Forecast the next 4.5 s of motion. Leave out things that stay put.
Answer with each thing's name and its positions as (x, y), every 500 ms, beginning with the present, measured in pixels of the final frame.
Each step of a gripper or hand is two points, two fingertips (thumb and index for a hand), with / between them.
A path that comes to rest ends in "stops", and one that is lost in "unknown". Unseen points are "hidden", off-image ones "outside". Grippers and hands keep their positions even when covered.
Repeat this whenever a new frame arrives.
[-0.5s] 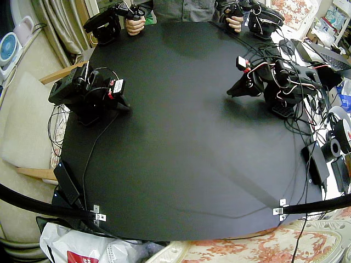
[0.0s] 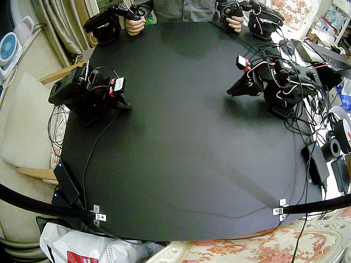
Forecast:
right gripper: (227, 92)/(232, 96) (227, 92)/(232, 96) (227, 92)/(232, 96) (221, 77)/(225, 82) (213, 50)/(216, 55) (213, 9)/(214, 14) (205, 6)/(206, 10) (222, 36)/(224, 41) (223, 93)/(229, 98) (226, 101)/(233, 106)
hand on the right: (227, 11)/(231, 17) (227, 11)/(231, 17) (227, 11)/(231, 17) outside outside outside outside (226, 0)/(235, 1) (224, 12)/(233, 19) (225, 15)/(233, 21)
second person's hand: outside outside (151, 3)/(148, 0) (176, 4)/(172, 0) (209, 4)/(204, 0) (213, 2)/(208, 0) (212, 1)/(205, 0) outside outside outside

